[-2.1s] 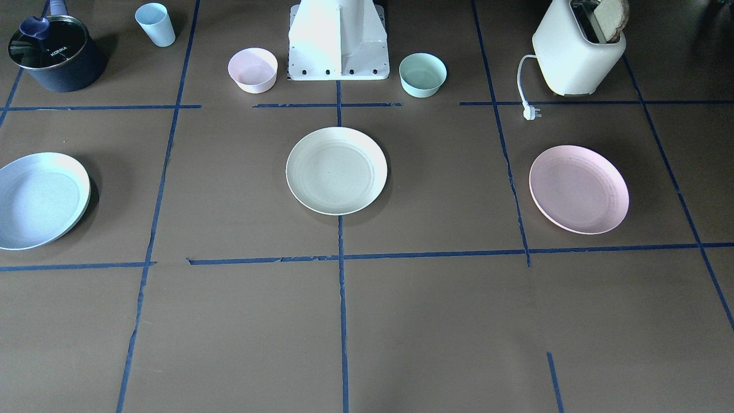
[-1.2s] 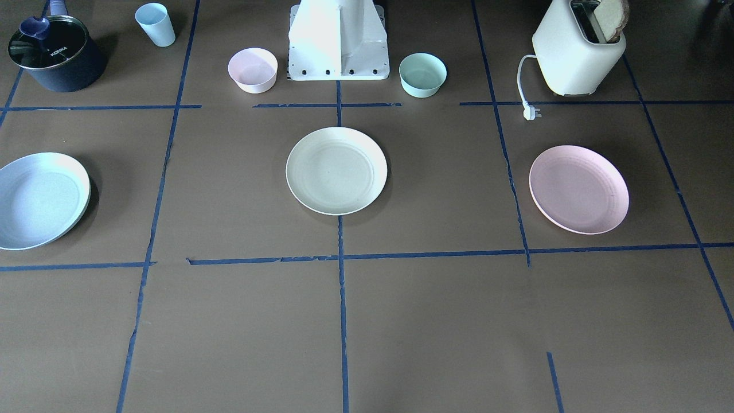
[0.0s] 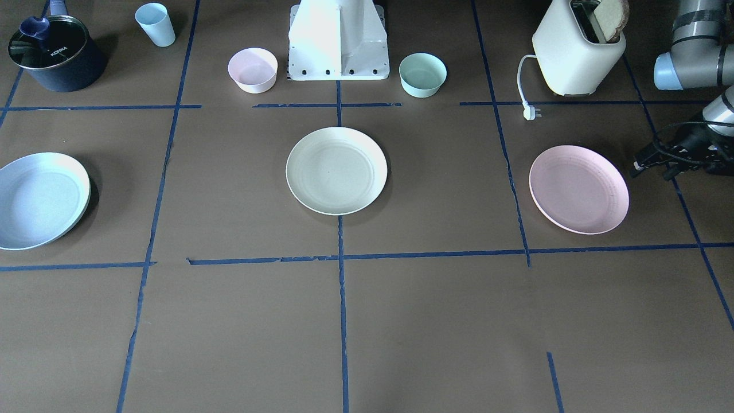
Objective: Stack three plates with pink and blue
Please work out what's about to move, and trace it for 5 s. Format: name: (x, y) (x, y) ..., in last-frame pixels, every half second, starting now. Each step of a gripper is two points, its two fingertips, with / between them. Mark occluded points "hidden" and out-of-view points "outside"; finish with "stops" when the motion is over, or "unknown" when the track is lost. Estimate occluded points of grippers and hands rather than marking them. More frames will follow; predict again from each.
pink plate: (578, 189) (575, 190) (568, 191) (539, 189) (458, 176) (378, 164) (349, 159) (337, 156) (336, 164) stops
robot's left gripper: (661, 179)/(630, 176) (630, 183)/(602, 182) (609, 188)/(605, 188) (591, 186)/(590, 186) (529, 191)/(528, 191) (430, 170)/(429, 169) (381, 153)/(380, 152) (382, 154)/(380, 154) (405, 162)/(384, 159) (541, 196)/(503, 184) (729, 185)/(682, 170)

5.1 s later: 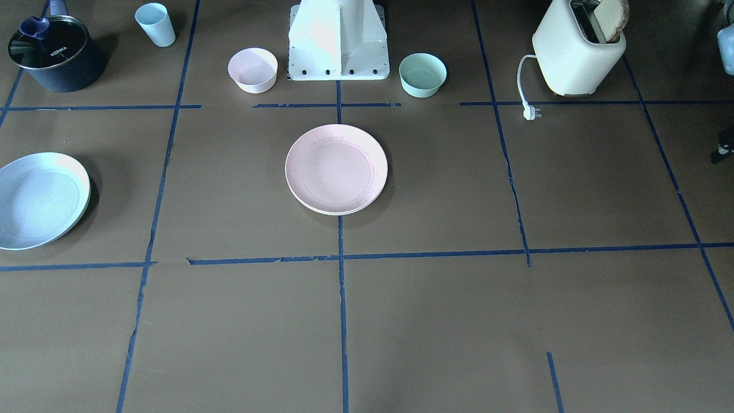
light blue plate: (34, 201) (34, 201) (44, 203) (61, 207) (77, 211) (132, 205) (217, 192) (301, 179) (339, 171) (337, 168) (336, 166)
robot's left gripper: outside/(709, 161) outside outside stops
robot's right gripper: outside outside (3, 210)/outside (1, 212)/outside (21, 211)/(19, 211) (93, 211)/(91, 211) (220, 196)/(218, 196) (290, 174)/(289, 174) (299, 163)/(298, 164) (292, 151)/(275, 151) (251, 172)/(212, 172)

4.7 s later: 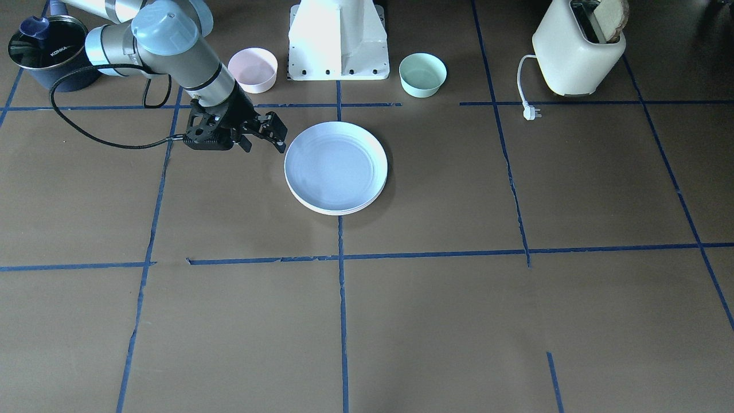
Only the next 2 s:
robot's right gripper: (286, 154)/(257, 154) (199, 191)/(155, 193) outside outside outside

